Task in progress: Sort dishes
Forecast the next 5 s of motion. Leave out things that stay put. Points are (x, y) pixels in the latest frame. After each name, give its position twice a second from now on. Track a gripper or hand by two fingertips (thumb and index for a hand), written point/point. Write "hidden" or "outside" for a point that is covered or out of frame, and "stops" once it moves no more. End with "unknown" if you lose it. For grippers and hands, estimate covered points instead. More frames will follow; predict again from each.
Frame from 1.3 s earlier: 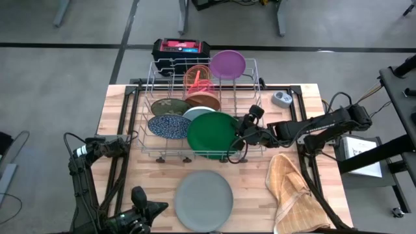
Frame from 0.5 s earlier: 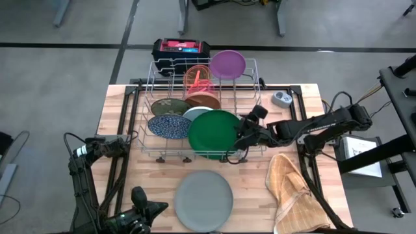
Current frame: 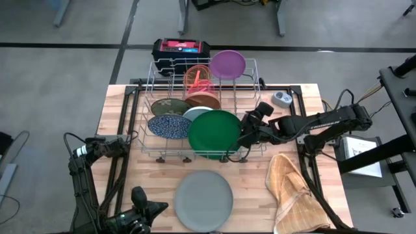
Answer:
green plate: (215, 134) (216, 134) (216, 135) (216, 135) (223, 133) (231, 132) stops
robot's left gripper: (168, 205)/(168, 205) (168, 205)/(168, 205) (168, 206)/(168, 206) (168, 206)/(168, 206) (168, 206)/(168, 206) (168, 206)/(168, 206) (168, 205)/(168, 205) (168, 205)/(168, 205) (172, 200)/(172, 200) (174, 198)/(174, 198) (180, 223)/(180, 223)
robot's right gripper: (239, 125)/(246, 113) (236, 125)/(243, 113) (232, 121)/(237, 114) (233, 116)/(233, 116) (238, 112)/(238, 112) (246, 112)/(246, 112) (248, 113)/(248, 112) (247, 114)/(249, 110) (256, 110)/(259, 106) (258, 147)/(259, 143) (259, 186)/(259, 182)

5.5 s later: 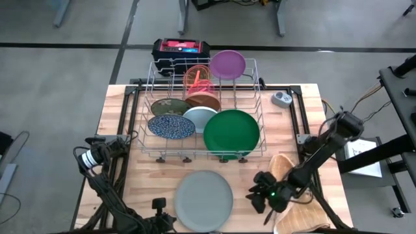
large gray plate: (204, 201) (205, 200) (204, 200) (203, 200) (214, 181) (227, 127) (203, 94) (183, 84) (177, 75) (182, 68) (162, 75)
human hand: outside outside outside outside outside outside outside outside outside (228, 232)/(238, 222) (197, 232)/(204, 220)
robot's left gripper: (176, 220)/(176, 220) (178, 214)/(178, 214) (181, 211)/(181, 211) (180, 215)/(180, 215) outside (164, 229)/(164, 229) (169, 233)/(169, 233) outside outside outside outside
robot's right gripper: (246, 197)/(248, 192) (232, 197)/(237, 191) (220, 196)/(224, 190) (218, 195)/(218, 195) (233, 176)/(233, 176) (249, 116)/(249, 116) (223, 80)/(223, 80) (198, 68)/(198, 68) (195, 61)/(195, 61) (197, 58)/(197, 58) (180, 63)/(180, 62)

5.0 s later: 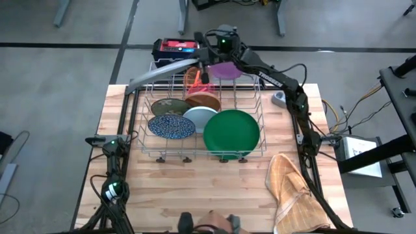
large gray plate: (162, 75) (165, 87) (169, 100) (170, 106) (160, 98) (155, 70) (157, 63) (159, 63) stops
human hand: (197, 232)/(204, 220) (194, 232)/(202, 218) (192, 231)/(200, 216) (190, 231)/(196, 219) (187, 232)/(192, 222) outside outside outside outside outside outside
robot's right gripper: (180, 63)/(180, 62) (179, 73)/(179, 73) (179, 83)/(179, 83) (178, 89)/(178, 89) (172, 84)/(172, 84) (174, 61)/(174, 61) (178, 60)/(178, 60) stops

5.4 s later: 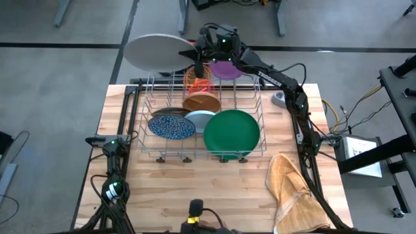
large gray plate: (160, 53) (188, 51) (206, 61) (219, 65) (222, 65) (211, 59) (174, 54) (166, 65) (166, 66) (162, 72) (159, 76)
robot's right gripper: (181, 52)/(181, 52) (208, 51)/(208, 50) (224, 59)/(224, 59) (233, 62)/(233, 62) (236, 62)/(236, 62) (227, 54)/(227, 54) (193, 54)/(193, 54) (184, 64)/(184, 64) (183, 65)/(183, 64) (178, 69)/(178, 69) (176, 73)/(176, 72)

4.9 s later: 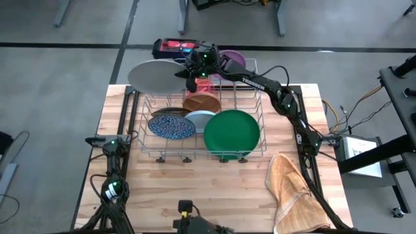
large gray plate: (159, 77) (161, 77) (162, 79) (163, 78) (164, 77) (168, 81) (174, 86) stops
pink plastic strainer: (201, 90) (201, 90) (201, 90) (201, 90) (201, 90) (202, 94) (203, 100) stops
robot's left gripper: outside outside outside outside outside outside outside outside outside outside (200, 233)/(200, 233)
robot's right gripper: (176, 73)/(176, 73) (178, 73)/(178, 73) (179, 74)/(179, 74) (179, 75)/(179, 74) (180, 74)/(180, 74) (180, 74)/(180, 72) (180, 71)/(181, 68) (193, 67)/(194, 61) (209, 88)/(209, 87) (207, 106)/(207, 106) (206, 106)/(206, 106)

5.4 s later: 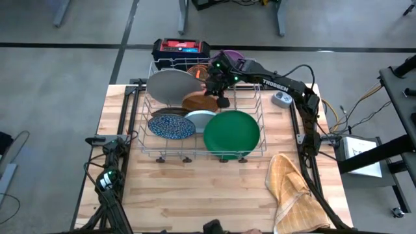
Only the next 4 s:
robot's left gripper: (200, 233)/(200, 233) outside outside (199, 233)/(199, 233) (194, 224)/(194, 224) (177, 183)/(177, 183) (175, 136)/(175, 136) (165, 117)/(165, 117) (161, 110)/(161, 110)
robot's right gripper: (205, 95)/(205, 95) (208, 85)/(208, 85) (208, 92)/(208, 92) (209, 106)/(209, 106) (209, 101)/(209, 101) (214, 92)/(214, 92) (212, 93)/(212, 93) (208, 96)/(208, 96) (211, 85)/(211, 85)

